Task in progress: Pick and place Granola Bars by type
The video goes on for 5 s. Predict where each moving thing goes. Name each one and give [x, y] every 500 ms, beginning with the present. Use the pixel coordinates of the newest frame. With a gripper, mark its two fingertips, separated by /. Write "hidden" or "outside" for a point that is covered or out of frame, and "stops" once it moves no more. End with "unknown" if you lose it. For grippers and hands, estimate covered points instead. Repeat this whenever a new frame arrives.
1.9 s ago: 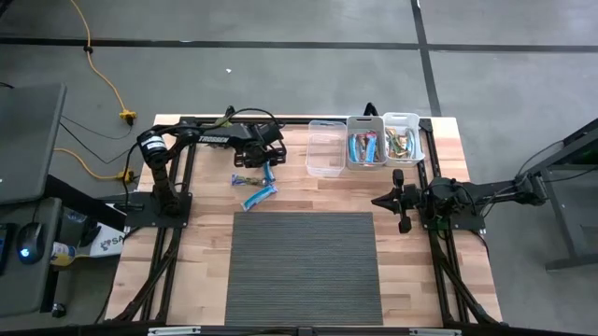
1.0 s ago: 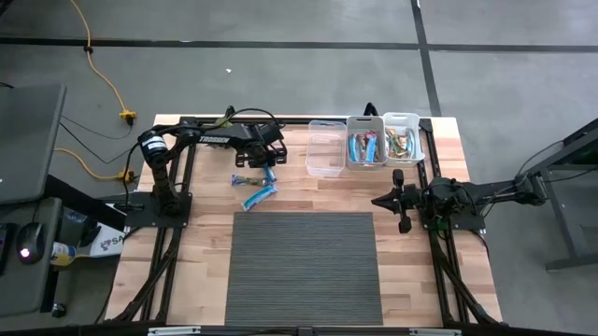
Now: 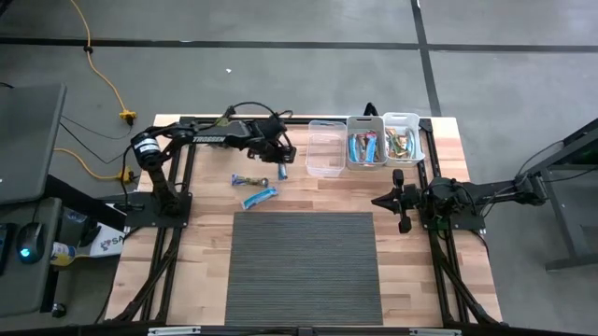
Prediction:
light blue granola bar: [281, 166] [300, 144] [318, 123] [324, 122] [323, 134] [326, 139] [329, 150] stops
robot's left gripper: [281, 160]/[284, 161] [311, 153]/[312, 154] [328, 123]/[327, 124] [322, 113]/[324, 112] [325, 130]/[328, 130] [325, 133]/[328, 134] [325, 140]/[331, 142] [332, 137]/[342, 141] [333, 131]/[342, 136] [332, 117]/[341, 123] [319, 99]/[326, 109]

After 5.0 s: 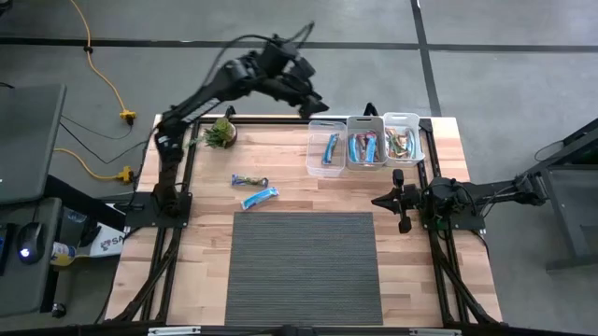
robot's left gripper: [319, 99]/[326, 109] [260, 94]/[268, 107] [230, 108]/[238, 122] [239, 157]/[246, 168] [245, 191]/[250, 203] [249, 191]/[256, 205] [252, 194]/[260, 208] [253, 196]/[260, 208] [254, 199]/[259, 207] [254, 201]/[258, 206] [257, 206]/[259, 208]

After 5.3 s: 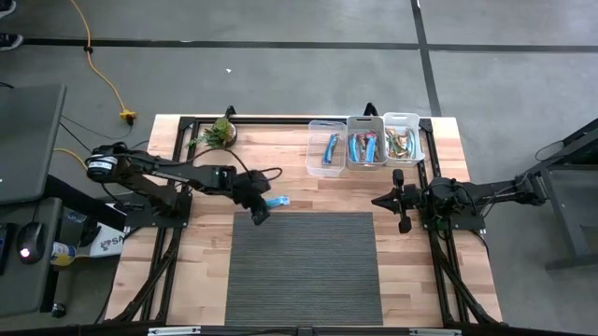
light blue granola bar: [270, 203] [290, 185] [300, 144] [317, 97] [325, 100] [328, 120] [324, 138] [321, 149] stops
robot's left gripper: [268, 207]/[269, 209] [294, 195]/[293, 197] [304, 149]/[304, 152] [314, 97]/[315, 100] [327, 94]/[331, 96] [325, 124]/[328, 125] [318, 142]/[322, 142] [319, 150]/[324, 151] [324, 148]/[333, 149] [331, 135]/[339, 138] [345, 97]/[351, 103]

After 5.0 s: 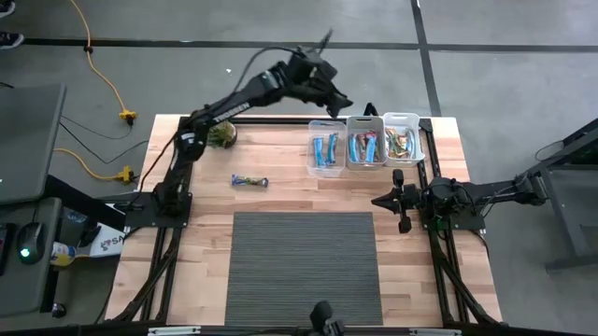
robot's left gripper: [345, 97]/[351, 103] [313, 84]/[316, 93] [264, 97]/[268, 108] [233, 104]/[237, 116] [231, 138]/[235, 147] [242, 164]/[245, 173] [249, 168]/[247, 178] [252, 172]/[250, 182] [254, 175]/[252, 185] [255, 180]/[252, 190] [254, 184]/[252, 194]

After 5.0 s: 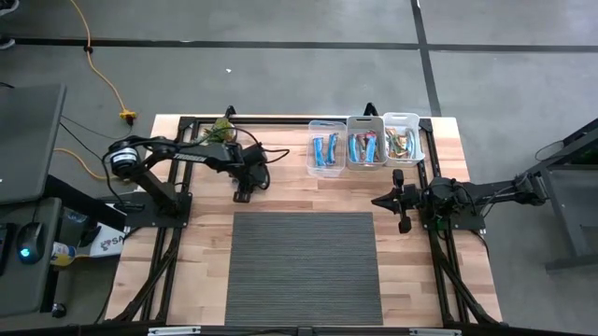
dark blue and brown granola bar: hidden hidden hidden hidden [312, 147] [314, 142] [317, 137] [319, 135] [320, 146] [321, 149] [323, 150]
robot's left gripper: [254, 184]/[252, 194] [254, 187]/[253, 192] [265, 178]/[264, 182] [291, 159]/[291, 164] [322, 143]/[321, 147] [332, 87]/[333, 89] [334, 97]/[337, 96] [318, 127]/[322, 126] [321, 136]/[324, 135] [322, 138]/[325, 137] [321, 143]/[328, 142]

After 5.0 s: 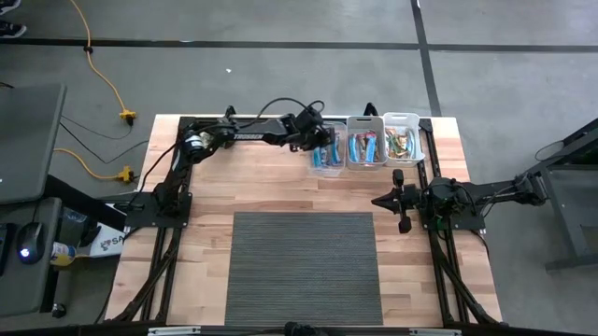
robot's left gripper: [321, 143]/[328, 142] [339, 132]/[346, 134] [365, 125]/[366, 126] [360, 139]/[360, 139] [299, 138]/[299, 138] [238, 151]/[238, 151] [227, 175]/[227, 175] [223, 186]/[223, 186] [222, 192]/[222, 192] [231, 194]/[231, 194] [236, 194]/[236, 194]

